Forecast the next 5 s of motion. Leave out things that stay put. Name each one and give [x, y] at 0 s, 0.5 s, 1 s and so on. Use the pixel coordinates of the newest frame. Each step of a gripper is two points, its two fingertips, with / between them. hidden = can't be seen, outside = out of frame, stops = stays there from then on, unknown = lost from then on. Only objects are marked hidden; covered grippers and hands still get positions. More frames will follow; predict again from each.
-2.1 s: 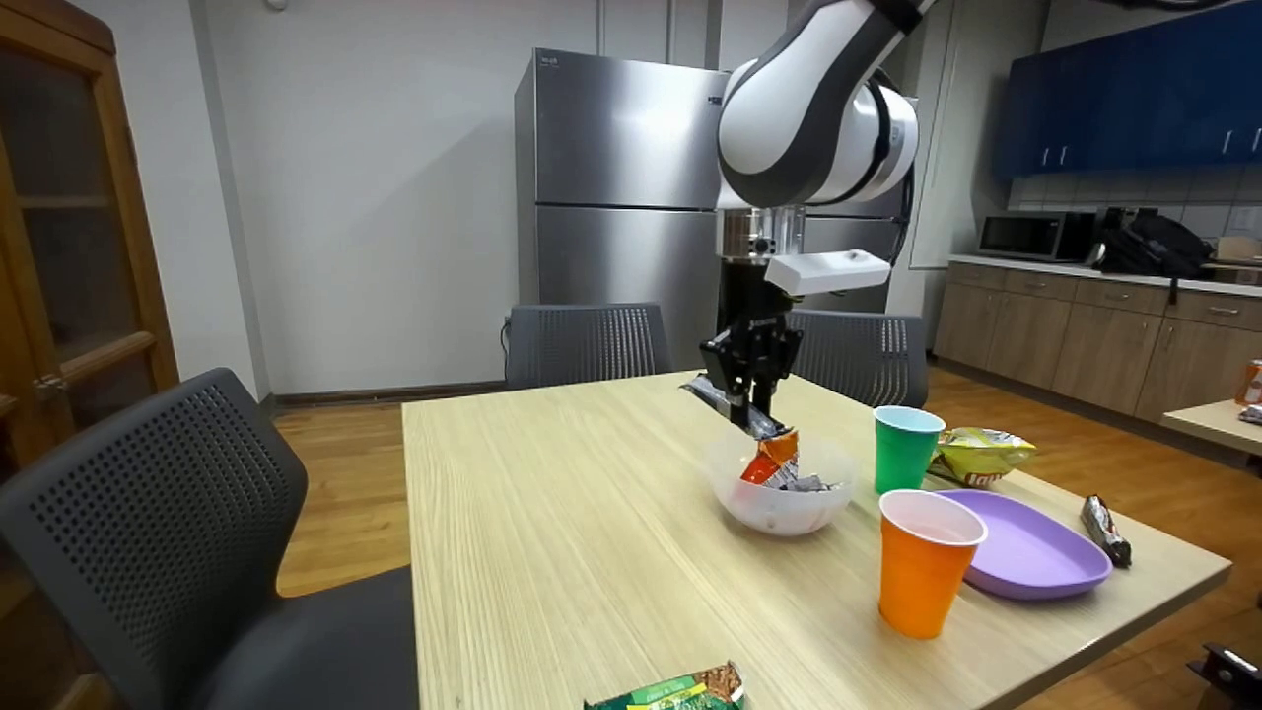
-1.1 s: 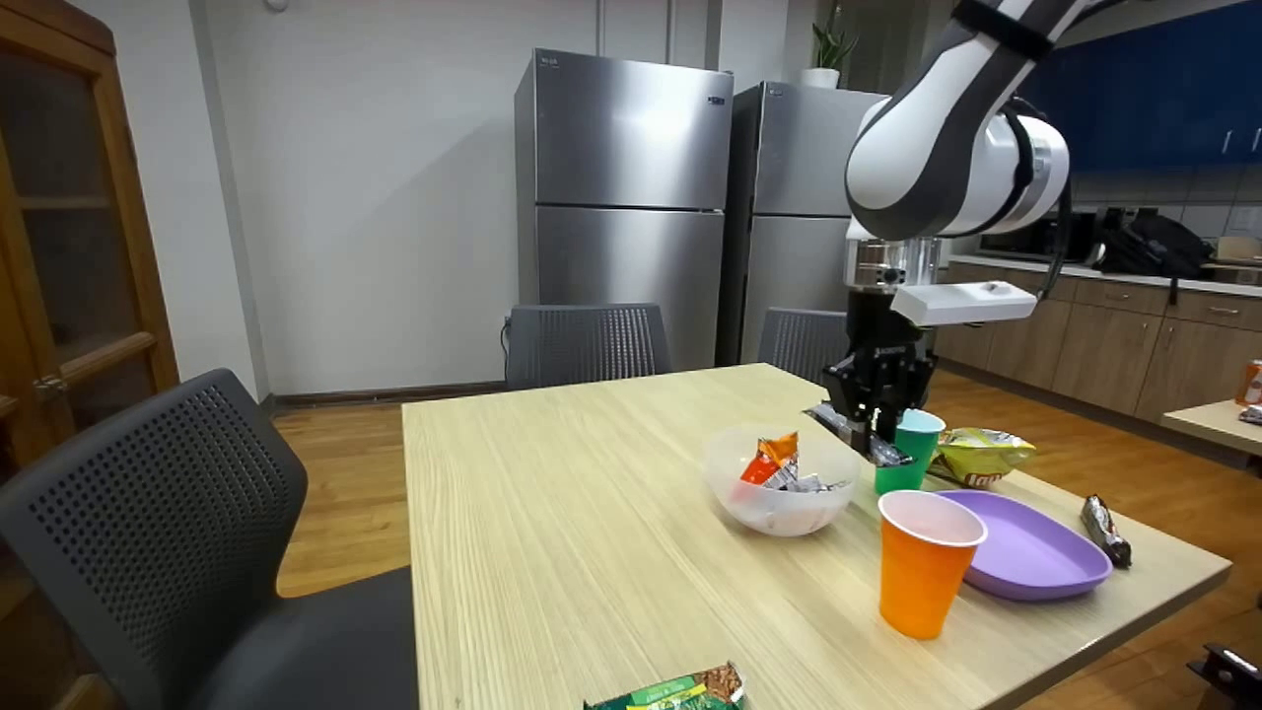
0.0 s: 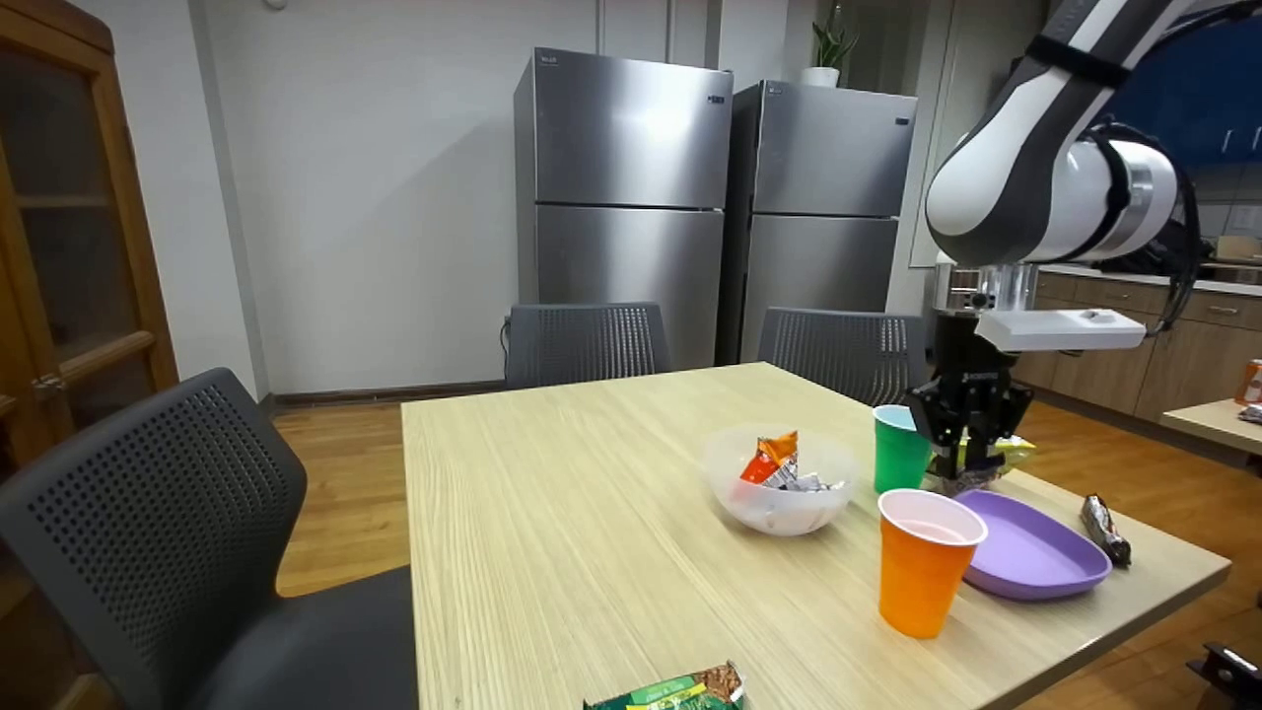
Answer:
silver snack bar: [964, 477] [982, 538] [986, 556] stops
gripper: [972, 474]/[948, 476] [994, 481]/[969, 483] [1026, 488]/[999, 490] [1029, 482]/[980, 486] [986, 449]/[928, 460] [989, 424]/[933, 436] [989, 426]/[934, 438] [1033, 432]/[970, 439] [1119, 451]/[1043, 452] [1164, 476]/[1078, 472] [1166, 506]/[1077, 496]

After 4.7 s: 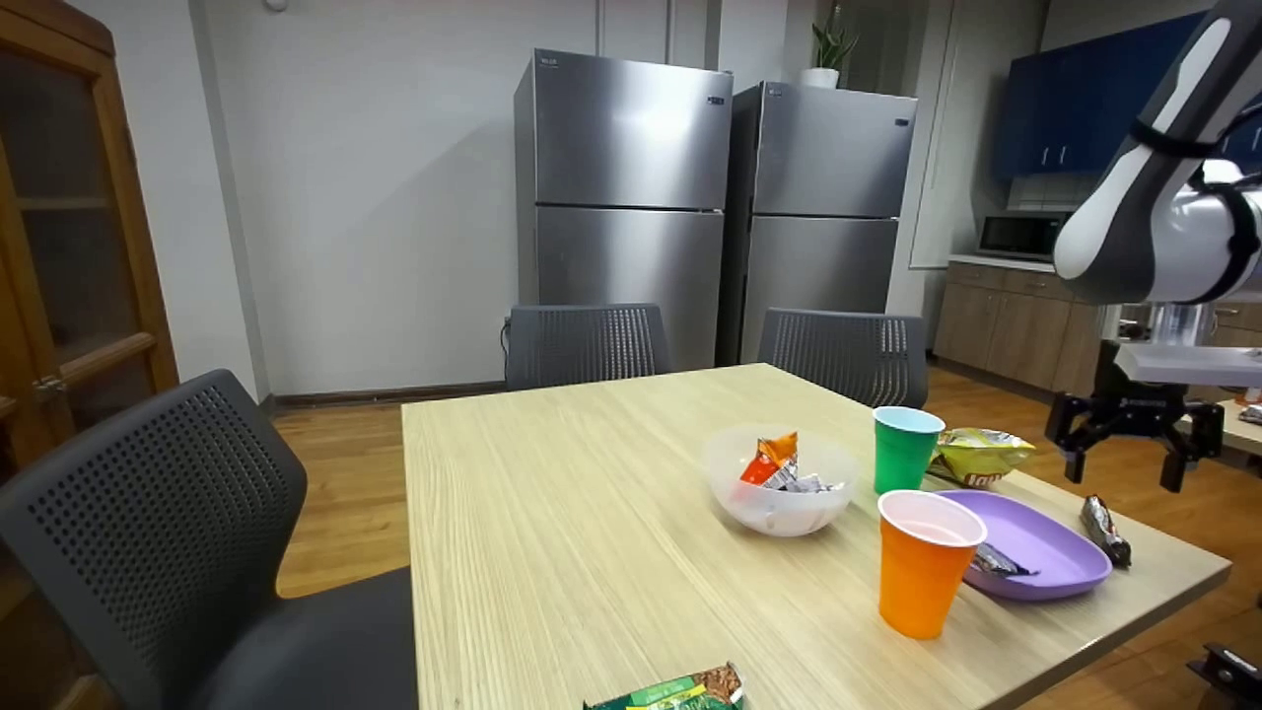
dark brown candy bar: [1104, 531] [1104, 531] [1104, 531] [1104, 531] [1116, 535] [1121, 536] [1118, 530] [1103, 517] [1079, 501] [1054, 485] [1030, 485]
gripper: [1165, 485]/[1079, 480] [1167, 515]/[1077, 503] [1171, 529]/[1082, 515] [1171, 537]/[1082, 523] [1150, 546]/[1107, 539] [1144, 545]/[1120, 541] [1137, 541]/[1118, 538] [1114, 521]/[1106, 520] [1103, 497]/[1095, 496] [1071, 481]/[1064, 481] [1035, 487]/[1028, 487]

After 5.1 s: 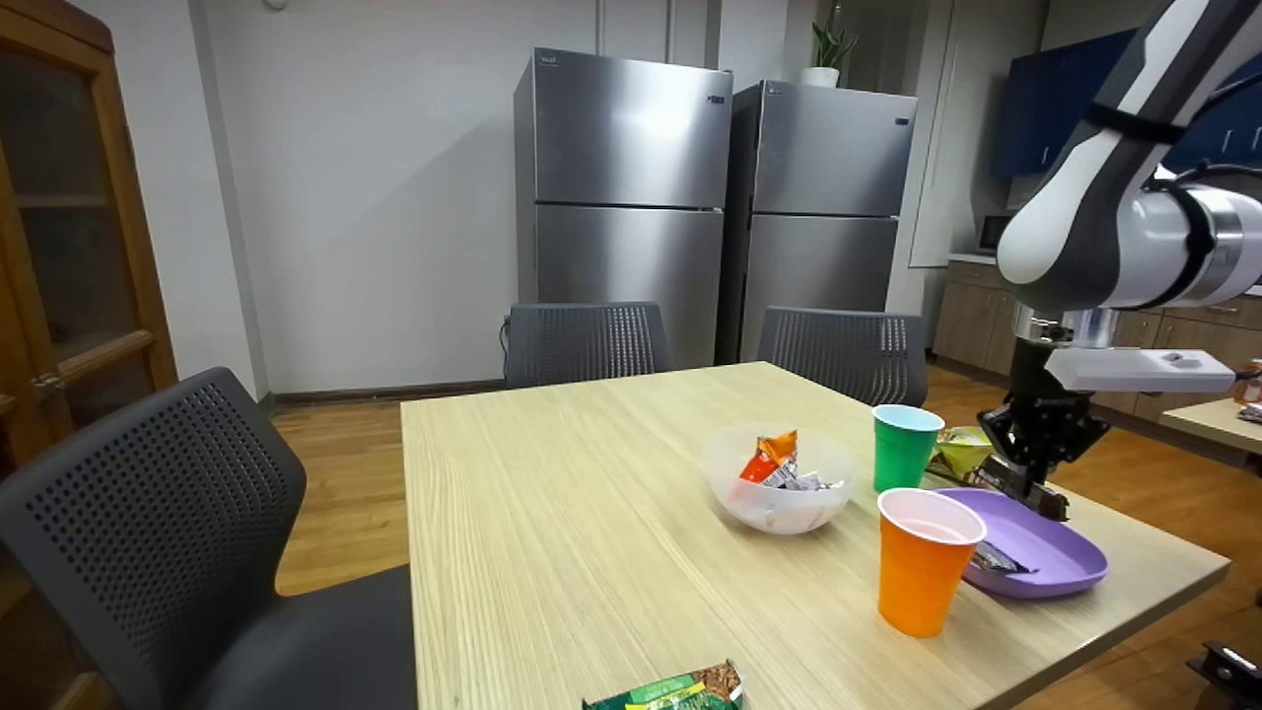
dark brown candy bar: [1023, 489] [1019, 498] [1018, 511] [1011, 523] [1005, 535] [1000, 546] stops
gripper: [1030, 492]/[1023, 492] [1027, 502]/[1020, 503] [1026, 515]/[1019, 515] [1025, 526]/[1018, 526] [1042, 511]/[998, 514] [1074, 473]/[1003, 477] [1102, 455]/[1027, 457] [1100, 457]/[1026, 459] [1113, 461]/[1030, 453] [1125, 465]/[1039, 454] [1120, 455]/[1036, 440]

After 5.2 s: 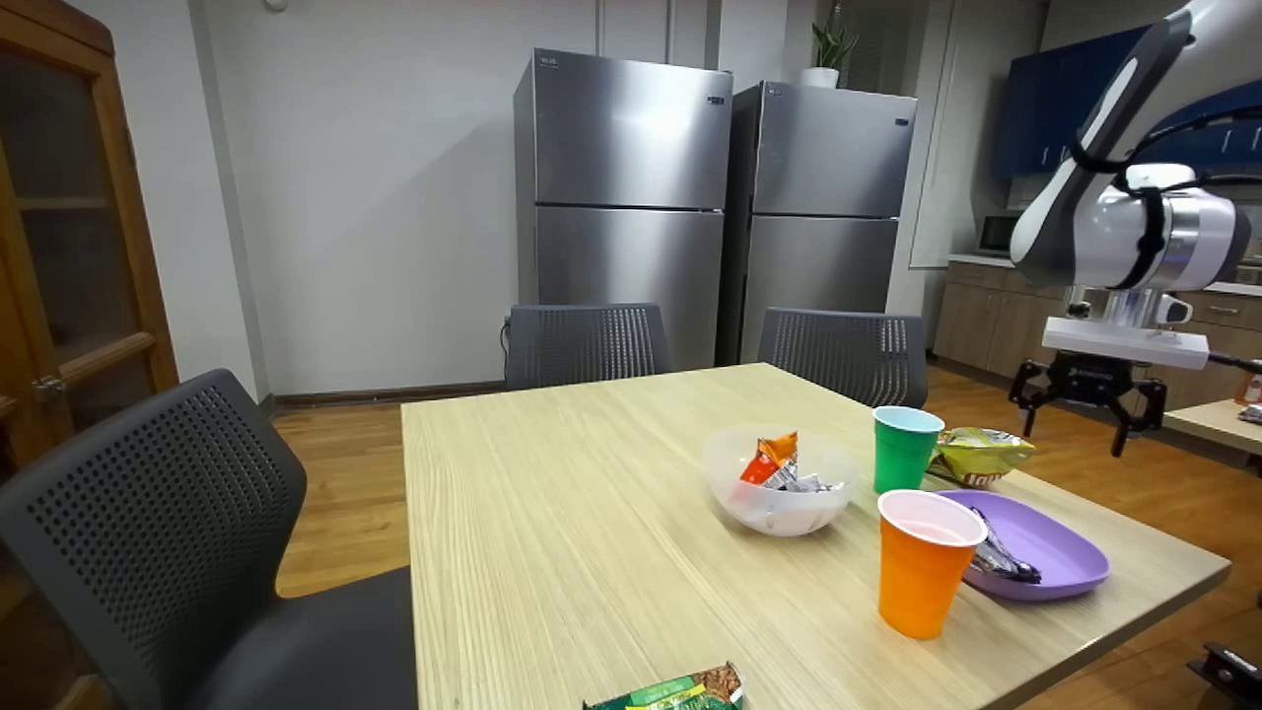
yellow chip bag: [978, 456] [978, 456] [978, 456] [978, 456] [978, 456] [974, 456] [974, 454] [980, 454] [982, 455] [983, 451] [994, 420]
gripper: [1113, 452]/[1032, 436] [1079, 451]/[1003, 434] [1063, 437]/[991, 425] [1053, 438]/[987, 435] [1033, 445]/[971, 443] [1026, 442]/[965, 441] [1027, 436]/[967, 435] [1014, 441]/[980, 441] [998, 443]/[997, 443] [998, 440]/[997, 440] [1006, 412]/[1006, 412]

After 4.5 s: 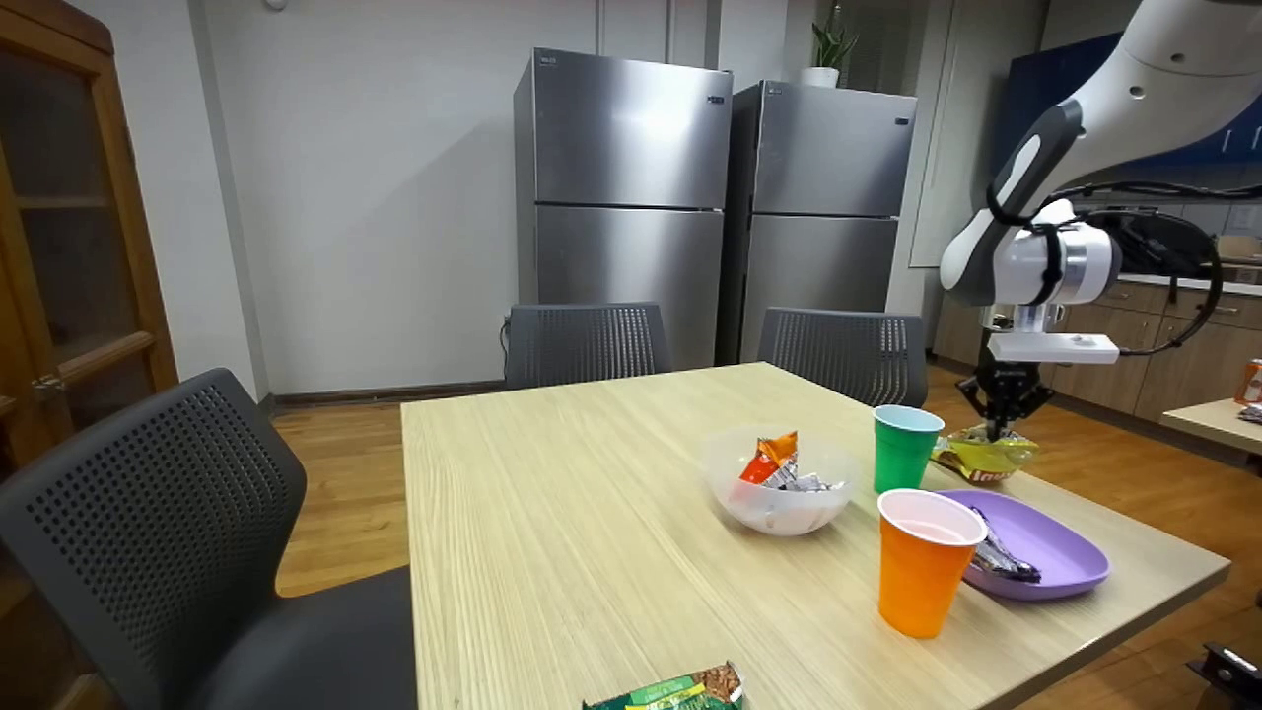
yellow chip bag: [982, 454] [993, 422] [1004, 390] [1000, 360] [965, 346] [922, 347] [886, 359] [865, 394] [860, 432] [853, 443] [832, 428]
gripper: [998, 441]/[997, 441] [1005, 414]/[1005, 414] [1020, 378]/[1019, 377] [1020, 344]/[1019, 344] [979, 329]/[978, 329] [936, 327]/[935, 327] [898, 342]/[898, 342] [875, 375]/[874, 375] [871, 414]/[870, 414] [860, 424]/[860, 424] [840, 408]/[840, 408]

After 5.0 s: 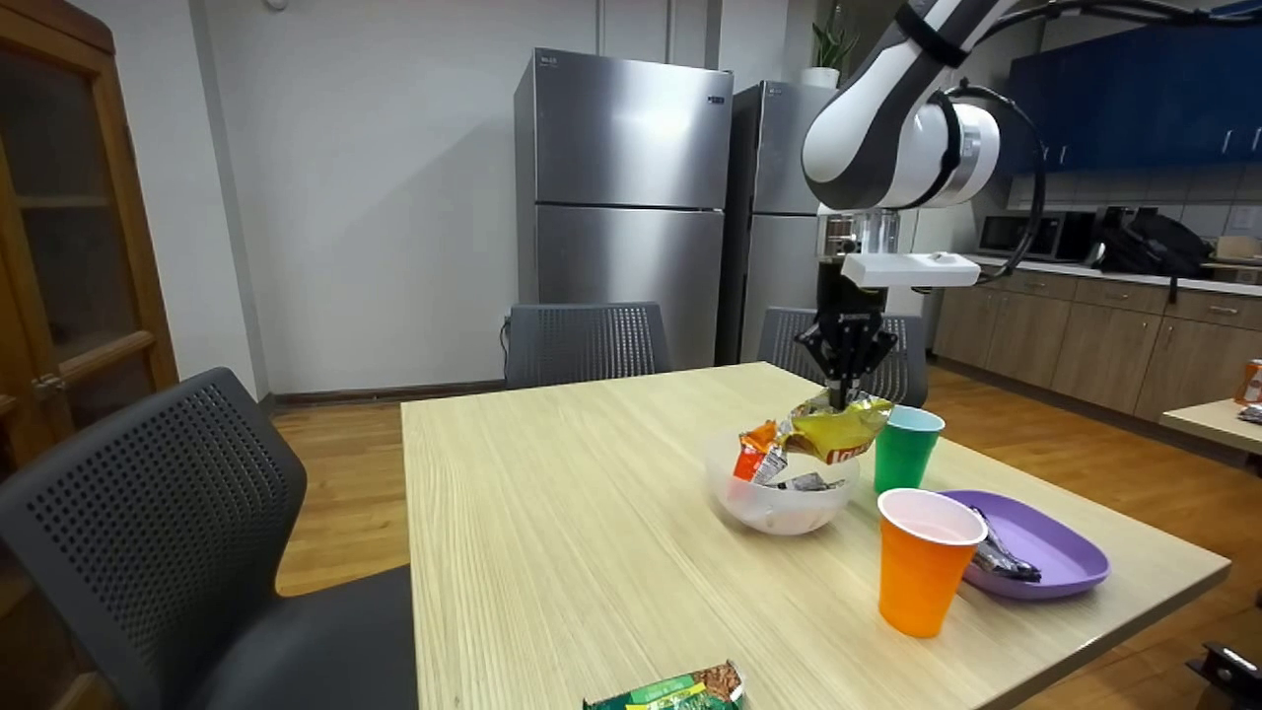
yellow chip bag: [832, 428] [827, 436] [821, 445] stops
gripper: [840, 408]/[840, 408] [825, 407]/[823, 408] [836, 404]/[799, 408] [849, 372]/[790, 376] [875, 348]/[814, 351] [892, 344]/[830, 349] [877, 353]/[817, 360] [828, 372]/[783, 393] [802, 403]/[786, 444] [790, 431]/[809, 489] [787, 434]/[810, 493]

